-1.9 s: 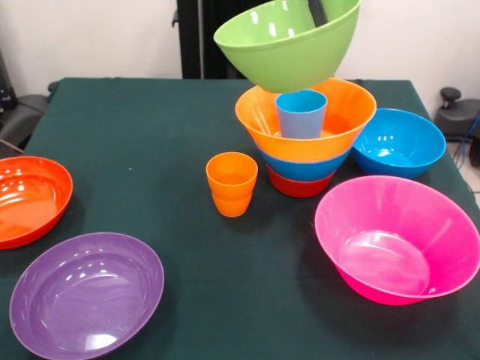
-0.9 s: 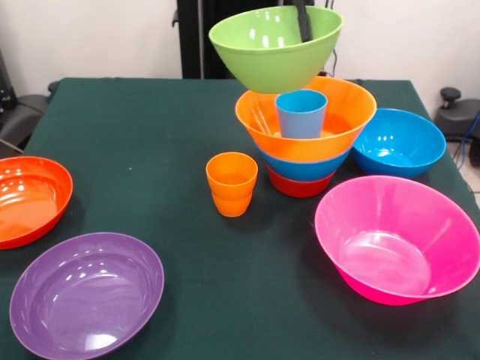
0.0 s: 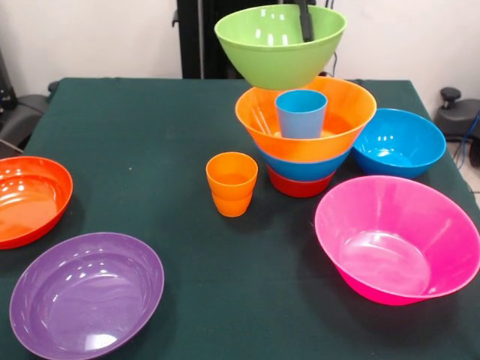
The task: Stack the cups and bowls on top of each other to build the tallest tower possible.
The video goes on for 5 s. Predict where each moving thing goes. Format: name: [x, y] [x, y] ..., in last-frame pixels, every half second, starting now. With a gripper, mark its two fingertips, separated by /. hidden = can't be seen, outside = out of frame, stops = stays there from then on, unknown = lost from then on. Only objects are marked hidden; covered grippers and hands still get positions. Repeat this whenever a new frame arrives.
green bowl: [281, 45] [285, 55] [294, 65] [302, 69] [302, 70] [297, 70] [294, 70] [293, 70] [293, 72] [291, 74] [290, 75]
gripper: [313, 40]/[313, 40] [319, 45]/[319, 45] [326, 59]/[326, 59] [334, 63]/[334, 63] [333, 63]/[333, 63] [329, 63]/[329, 63] [327, 64]/[327, 64] [326, 64]/[326, 64] [326, 64]/[326, 64] [323, 67]/[323, 67] [321, 69]/[321, 69]

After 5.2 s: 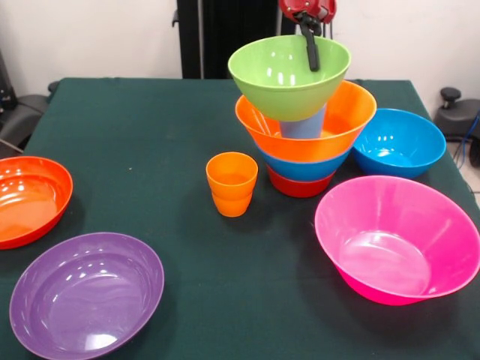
green bowl: [289, 76] [283, 64] [281, 56] [285, 57] [289, 57] [286, 59] [289, 64] [304, 66] [303, 65] [296, 64] [298, 62]
gripper: [321, 69]/[321, 69] [315, 57]/[315, 57] [311, 49]/[311, 49] [315, 50]/[315, 50] [320, 49]/[320, 49] [322, 52]/[322, 52] [332, 56]/[332, 56] [341, 55]/[341, 55] [339, 54]/[339, 54] [331, 54]/[331, 54] [330, 54]/[330, 54]

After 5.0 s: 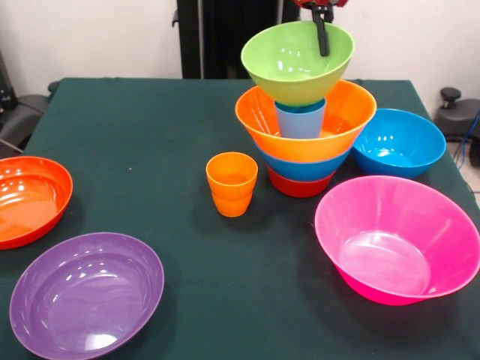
green bowl: [298, 62] [300, 60] [296, 59] [295, 61] [303, 62] [311, 63] [304, 68] [299, 75] stops
gripper: [332, 53]/[332, 53] [335, 51]/[335, 51] [331, 51]/[331, 51] [330, 53]/[330, 53] [336, 55]/[336, 55] [347, 55]/[347, 55] [338, 61]/[338, 61] [328, 68]/[328, 68] [326, 69]/[326, 69] [327, 69]/[325, 69] [327, 69]/[313, 69]

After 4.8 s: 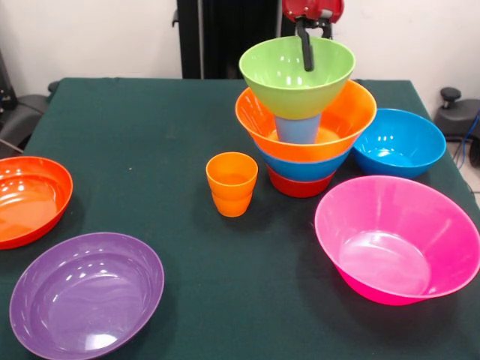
gripper: [330, 69]/[320, 68] [327, 69]/[313, 69] [328, 68]/[315, 68] [342, 59]/[330, 57] [348, 34]/[336, 29] [329, 18]/[313, 12] [211, 26]/[184, 26] [143, 37]/[114, 43] [121, 50]/[90, 61] [76, 82]/[43, 95] [42, 123]/[6, 138]

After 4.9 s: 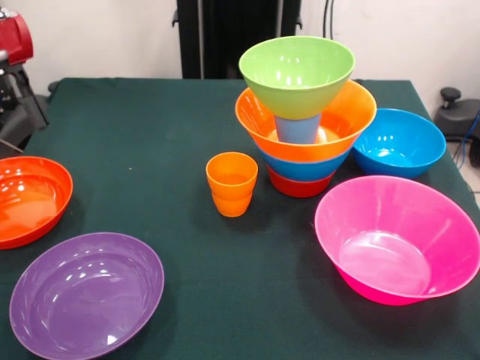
gripper: [42, 126]/[5, 141] [50, 141]/[14, 156] [56, 143]/[21, 160] [58, 155]/[25, 172] [58, 166]/[28, 182] [57, 169]/[28, 185] [45, 164]/[16, 179] [43, 148]/[15, 163] [60, 143]/[36, 157] [64, 151]/[39, 164] [71, 160]/[47, 173]

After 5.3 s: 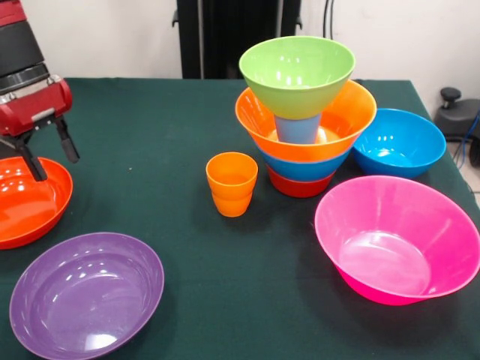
red-orange shallow bowl: [23, 202] [23, 202] [23, 202] [23, 202] [27, 203] [31, 201] [38, 194] [41, 194] [47, 200] [59, 206] [53, 208]
gripper: [76, 162]/[53, 175] [86, 168]/[63, 181] [87, 173]/[65, 186] [86, 175]/[64, 187] [99, 178]/[78, 191] [100, 176]/[79, 189] [101, 177]/[81, 190] [100, 179]/[80, 192] [95, 178]/[76, 190] [67, 169]/[45, 180] [30, 154]/[5, 165]

